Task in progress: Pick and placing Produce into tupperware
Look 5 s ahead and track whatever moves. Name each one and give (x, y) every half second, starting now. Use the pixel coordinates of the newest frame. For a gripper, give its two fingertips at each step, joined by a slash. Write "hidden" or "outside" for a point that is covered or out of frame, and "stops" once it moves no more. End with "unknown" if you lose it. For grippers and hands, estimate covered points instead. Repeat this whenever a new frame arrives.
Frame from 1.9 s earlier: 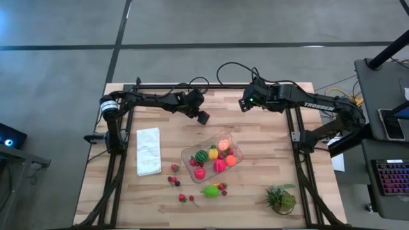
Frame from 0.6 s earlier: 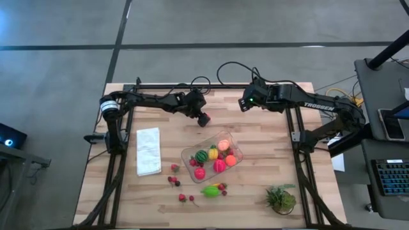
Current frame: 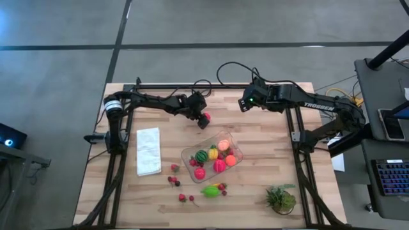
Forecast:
red pomegranate: (206, 118) (206, 118) (206, 117) (208, 114) (208, 120) (210, 141) (221, 150) (224, 152) stops
robot's left gripper: (201, 115)/(206, 120) (203, 115)/(207, 120) (203, 115)/(207, 120) (204, 115)/(207, 118) (205, 121)/(207, 125) (207, 142)/(210, 146) (206, 150)/(211, 157) (202, 153)/(206, 162) (187, 160)/(191, 171) (177, 172)/(182, 183) (177, 172)/(183, 182)
robot's right gripper: (247, 98)/(259, 93) (247, 97)/(259, 93) (247, 97)/(259, 93) (247, 99)/(258, 95) (244, 108)/(253, 102) (242, 121)/(251, 114) (241, 133)/(250, 126) (240, 154)/(246, 146) (226, 187)/(232, 178) (223, 200)/(228, 190) (236, 197)/(241, 188)

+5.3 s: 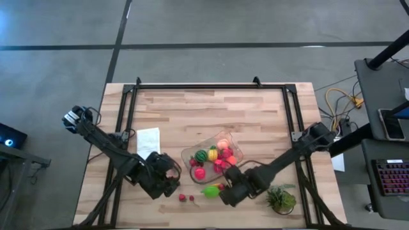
robot's right gripper: (227, 191)/(235, 185) (226, 192)/(235, 187) (224, 193)/(233, 189) (224, 193)/(232, 188) (221, 192)/(230, 188) (221, 195)/(229, 190) (223, 194)/(228, 191) (223, 196)/(225, 195) (223, 194)/(225, 193) (218, 156)/(221, 154) (218, 167)/(225, 161)

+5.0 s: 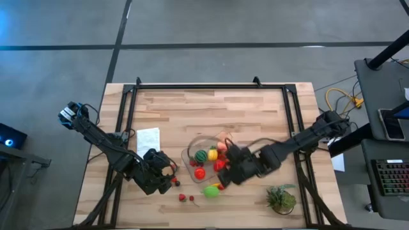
robot's left gripper: (170, 166)/(176, 176) (166, 164)/(171, 174) (170, 169)/(176, 176) (173, 166)/(173, 177) (175, 160)/(176, 171) (177, 154)/(182, 164) (177, 152)/(183, 159) (178, 159)/(179, 169) (178, 158)/(174, 169) stops
robot's right gripper: (218, 167)/(225, 161) (223, 175)/(230, 169) (223, 174)/(230, 168) (222, 174)/(229, 168) (222, 174)/(229, 168) (223, 173)/(230, 168) (221, 166)/(229, 162) (222, 169)/(229, 162) (222, 165)/(229, 160) stops

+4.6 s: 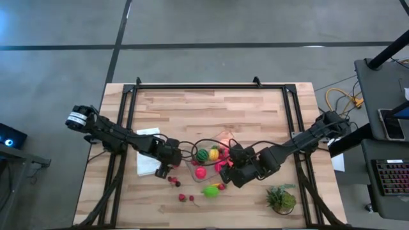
strawberry: (175, 166) (176, 166) (177, 162) (192, 150) (202, 155) (210, 164) (213, 168) stops
robot's left gripper: (177, 159)/(174, 167) (176, 160)/(174, 166) (180, 159)/(178, 164) (195, 141)/(195, 147) (208, 154)/(208, 162) (193, 146)/(193, 159) (169, 166)/(164, 178) (172, 172)/(168, 184) (172, 172)/(168, 183) (173, 176)/(171, 182) (172, 177)/(171, 180)
robot's right gripper: (222, 165)/(229, 159) (222, 164)/(230, 159) (222, 161)/(230, 156) (231, 140)/(239, 135) (232, 142)/(240, 138) (233, 141)/(241, 137) (233, 137)/(241, 132) stops

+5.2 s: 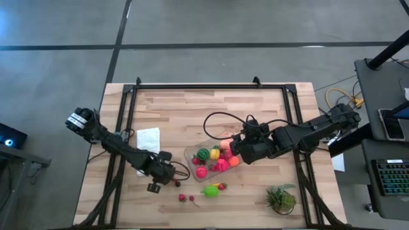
dark red cherry: hidden (180, 147) (195, 151) (202, 162) stops
robot's left gripper: (168, 174)/(167, 178) (175, 148)/(175, 152) (197, 148)/(198, 153) (190, 145)/(190, 156) (170, 162)/(168, 173) (165, 172)/(162, 183) (165, 171)/(163, 181) (164, 170)/(162, 180) stops
robot's right gripper: (233, 135)/(241, 131) (233, 135)/(241, 131) (233, 137)/(241, 132) (233, 139)/(241, 135) (233, 139)/(241, 134) (235, 156)/(242, 150) (236, 193)/(240, 184) (225, 196)/(228, 186) (223, 191)/(225, 181) (219, 188)/(222, 179) (220, 193)/(223, 184)

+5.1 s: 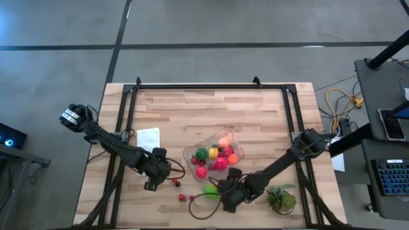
strawberry: hidden hidden hidden hidden (222, 173) (212, 167) stops
robot's left gripper: (166, 167)/(163, 178) (166, 167)/(164, 178) (166, 167)/(164, 178) (166, 167)/(164, 178) (167, 167)/(164, 178) (168, 167)/(166, 178) (174, 171)/(172, 181) (175, 178)/(174, 187) (178, 177)/(177, 185) (177, 178)/(177, 184) (175, 179)/(174, 183)
robot's right gripper: (221, 194)/(223, 184) (222, 191)/(225, 182) (222, 190)/(225, 182) (223, 189)/(225, 184) (224, 169)/(228, 163) (212, 156)/(219, 149) (214, 150)/(223, 143) (222, 148)/(230, 141) (223, 146)/(231, 139) stops

